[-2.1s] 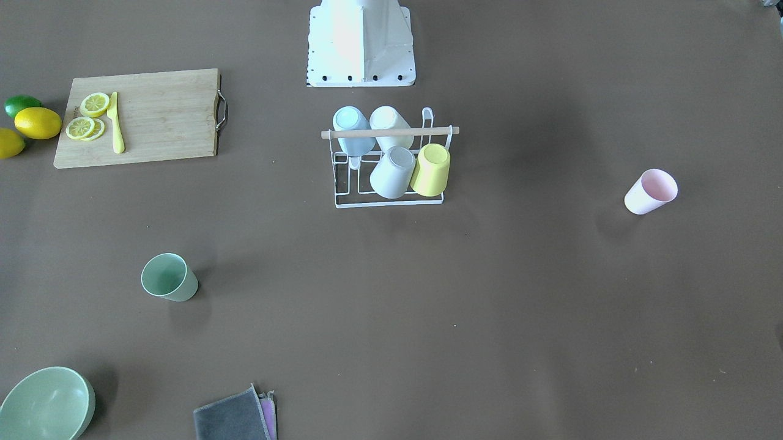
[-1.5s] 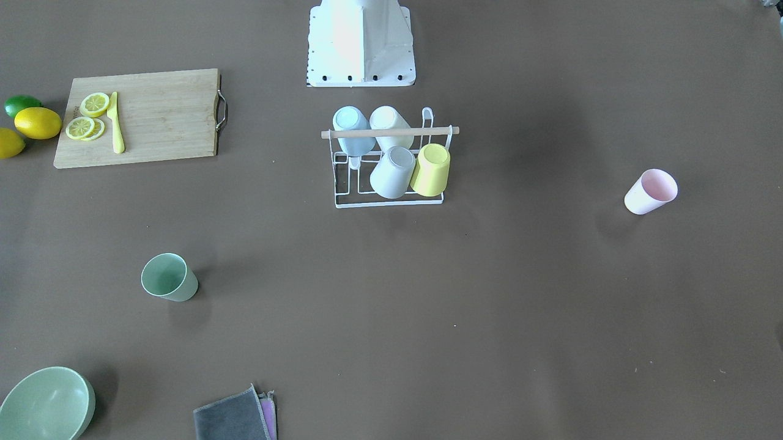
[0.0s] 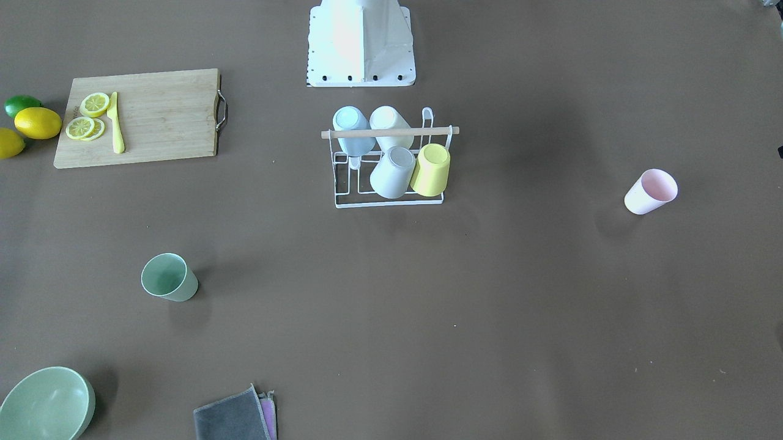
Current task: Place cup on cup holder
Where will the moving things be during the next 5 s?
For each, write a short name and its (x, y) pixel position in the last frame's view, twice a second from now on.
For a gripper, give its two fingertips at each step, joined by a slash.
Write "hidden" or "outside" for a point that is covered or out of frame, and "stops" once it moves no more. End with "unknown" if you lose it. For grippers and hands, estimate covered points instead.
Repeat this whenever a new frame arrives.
robot's left gripper: outside/(781, 156) outside/(770, 160) outside/(755, 185) outside/(740, 184) (762, 166)/(705, 170) (723, 141)/(669, 148) (671, 130)/(622, 137) (664, 125)/(615, 129) (680, 139)/(631, 127) (691, 168)/(644, 150) (689, 191)/(646, 167)
robot's right gripper: outside outside outside outside outside (41, 252)/outside (81, 288)/(19, 297) (117, 344)/(54, 356) (151, 353)/(91, 364) (184, 314)/(130, 321) (180, 296)/(127, 303)

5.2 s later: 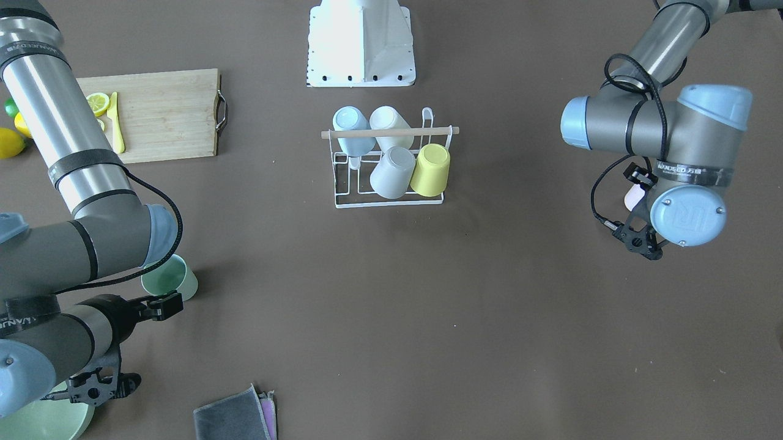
robot's left gripper: (683, 201)/(642, 175) (683, 221)/(644, 194) (669, 231)/(631, 205) (653, 228)/(617, 203) (646, 218)/(613, 194) (653, 210)/(620, 185) (659, 210)/(626, 183) (663, 207)/(630, 180) (661, 202)/(633, 177) (664, 196)/(640, 175) (664, 197)/(639, 176)
robot's right gripper: (175, 296)/(122, 301) (177, 294)/(125, 298) (192, 300)/(140, 305) (200, 296)/(151, 304) (194, 296)/(146, 304) (193, 297)/(145, 302) (194, 296)/(146, 301) (191, 294)/(144, 299) (194, 292)/(148, 297) (200, 287)/(155, 291) (201, 283)/(156, 286)

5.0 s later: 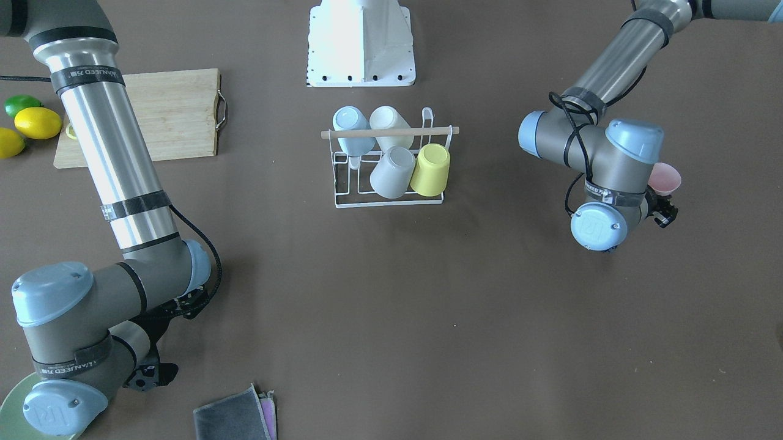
green cup: hidden hidden hidden hidden hidden (243, 301) (266, 296) (288, 291) (306, 276) (332, 234) (357, 192)
pink cup: (655, 186) (634, 181) (612, 175) (595, 159) (579, 144) (562, 128) (528, 111) (494, 94) (454, 67) (448, 71) (443, 75)
robot's left gripper: (664, 197)/(640, 176) (647, 189)/(620, 170) (631, 179)/(600, 163) (623, 163)/(586, 149) (617, 144)/(574, 128) (586, 140)/(541, 123) (545, 117)/(503, 105) (506, 92)/(468, 80) (473, 70)/(439, 58) (466, 70)/(431, 61) (461, 76)/(426, 69)
robot's right gripper: (201, 283)/(156, 286) (203, 281)/(159, 284) (202, 281)/(168, 282) (211, 290)/(174, 292) (236, 311)/(195, 316) (273, 311)/(232, 318) (321, 301)/(282, 315) (308, 286)/(270, 307) (333, 273)/(298, 301) (368, 242)/(336, 275) (383, 182)/(357, 218)

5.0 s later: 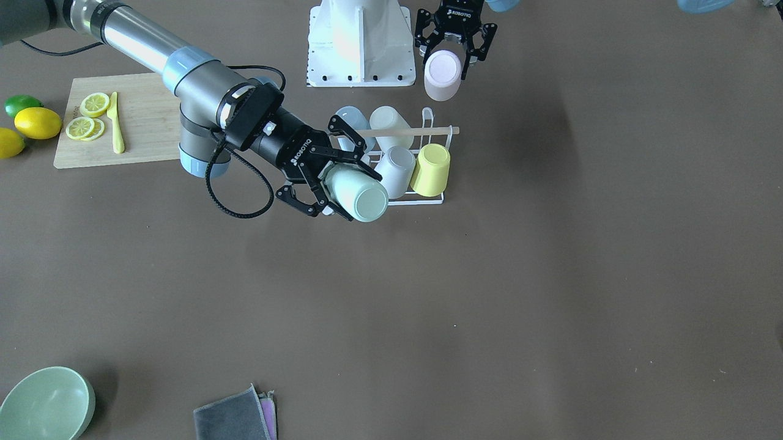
green cup: (357, 193) (360, 173) (362, 160) (361, 159) (358, 163) (354, 167) (352, 167) (352, 163) (351, 165) (351, 169) (353, 175)
pink cup: (443, 75) (441, 80) (440, 85) (442, 87) (439, 95) (437, 103) (435, 108) (434, 108) (432, 116) (431, 123) (431, 123)
robot's left gripper: (461, 76)/(427, 68) (457, 83)/(423, 76) (457, 85)/(423, 79) (460, 87)/(426, 81) (458, 95)/(424, 89) (455, 103)/(420, 98) (453, 109)/(419, 105) (453, 107)/(418, 103) (459, 104)/(412, 99) (466, 93)/(417, 86) (514, 112)/(459, 99)
robot's right gripper: (383, 185)/(356, 221) (389, 151)/(367, 185) (384, 152)/(362, 185) (384, 149)/(363, 182) (376, 155)/(358, 187) (373, 159)/(354, 191) (372, 158)/(354, 191) (373, 154)/(355, 186) (368, 148)/(351, 180) (368, 137)/(345, 181) (361, 150)/(332, 197)

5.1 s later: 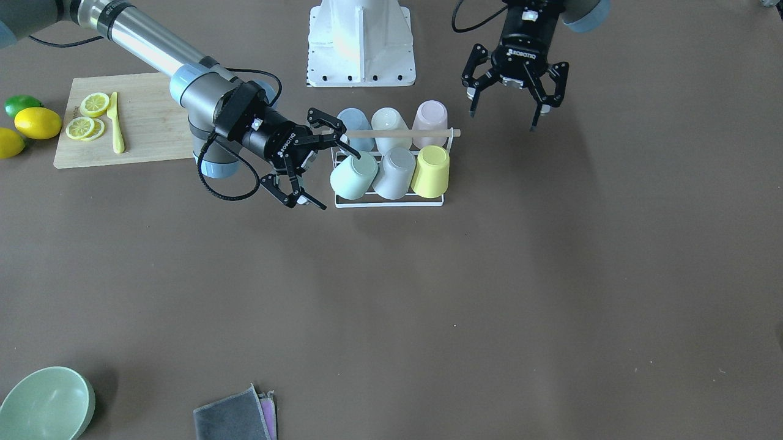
robot's left gripper: (530, 129)/(474, 115) (667, 201)/(609, 192) outside/(768, 205) outside outside outside outside outside outside outside outside
robot's right gripper: (360, 160)/(328, 207) (352, 213)/(302, 255) (265, 253)/(206, 284) (170, 276)/(108, 295) (145, 237)/(84, 246) (101, 235)/(44, 236) (25, 233)/outside outside outside outside outside

